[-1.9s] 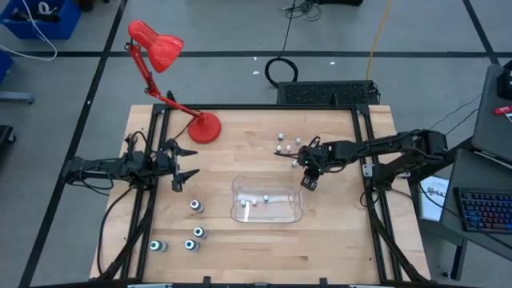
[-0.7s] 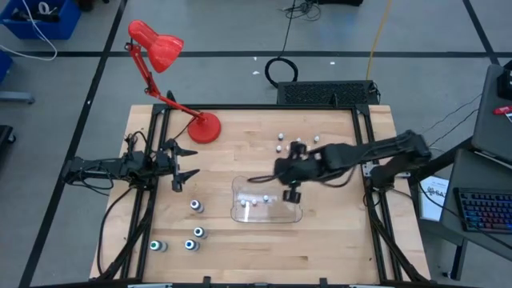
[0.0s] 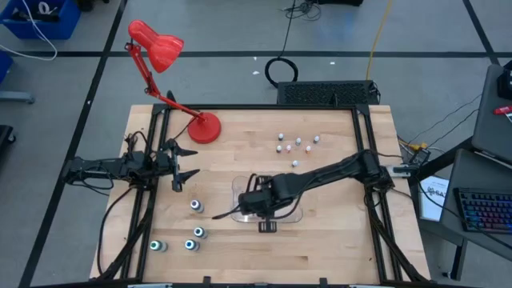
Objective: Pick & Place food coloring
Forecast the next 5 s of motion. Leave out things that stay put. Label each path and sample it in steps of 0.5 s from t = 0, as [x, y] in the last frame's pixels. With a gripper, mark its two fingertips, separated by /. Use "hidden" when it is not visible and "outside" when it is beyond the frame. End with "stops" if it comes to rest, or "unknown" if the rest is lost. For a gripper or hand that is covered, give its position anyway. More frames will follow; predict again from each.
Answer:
robot's right gripper: [261, 208]/[261, 206] [256, 213]/[256, 211] [257, 216]/[256, 214] [256, 216]/[256, 214] [258, 220]/[257, 211] [276, 176]/[278, 167] [296, 154]/[299, 146] [293, 163]/[296, 155] stops

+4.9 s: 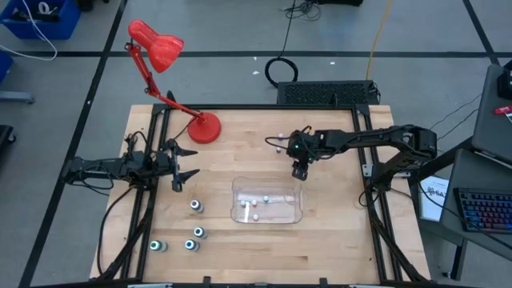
robot's right gripper: [292, 164]/[294, 157] [294, 165]/[294, 157] [293, 165]/[292, 157] [293, 167]/[293, 160] [294, 167]/[294, 160] [295, 167]/[295, 161] [296, 167]/[296, 162] [294, 167]/[294, 160] [294, 166]/[294, 160] [293, 164]/[293, 162] [291, 151]/[291, 148]

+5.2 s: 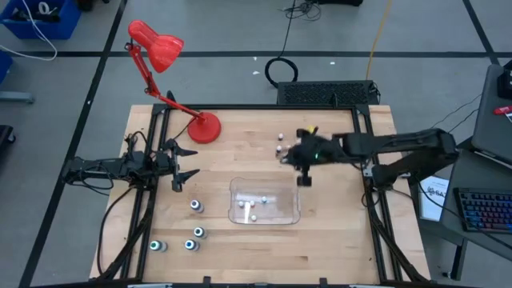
robot's right gripper: [284, 161]/[284, 158] [262, 211]/[261, 208] [263, 213]/[262, 211] [263, 209]/[262, 207] [263, 211]/[262, 208] [261, 209]/[260, 207] [262, 209]/[260, 205] [260, 211]/[258, 206] [261, 212]/[258, 205] [262, 209]/[259, 201] [288, 160]/[290, 150]

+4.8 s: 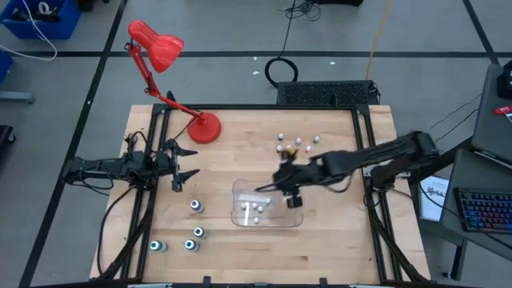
robot's right gripper: [275, 185]/[274, 175] [314, 134]/[320, 126] [315, 134]/[321, 129] [319, 140]/[324, 135] [315, 139]/[321, 134] [313, 140]/[318, 135] [313, 140]/[318, 135] [313, 137]/[315, 135] [312, 136]/[314, 135] [298, 155]/[298, 154] [274, 179]/[274, 177]

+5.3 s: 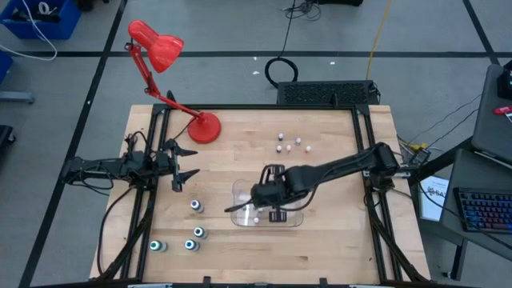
robot's right gripper: [270, 194]/[270, 192] [273, 197]/[273, 195] [271, 198]/[271, 196] [270, 196]/[270, 194] [271, 198]/[272, 192] [274, 191]/[274, 184] [306, 147]/[310, 140] [307, 145]/[313, 138] [307, 148]/[312, 141] stops

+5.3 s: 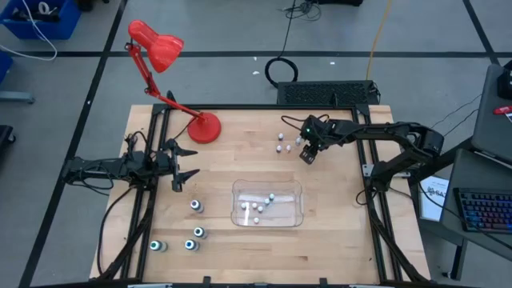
robot's right gripper: [305, 149]/[310, 143] [306, 147]/[308, 144] [308, 148]/[309, 147] [294, 159]/[295, 157] [266, 168]/[266, 166] [257, 203]/[256, 200] [265, 215]/[265, 213] [265, 214]/[265, 212] [263, 213]/[262, 211] [264, 214]/[263, 210] [267, 211]/[267, 205]

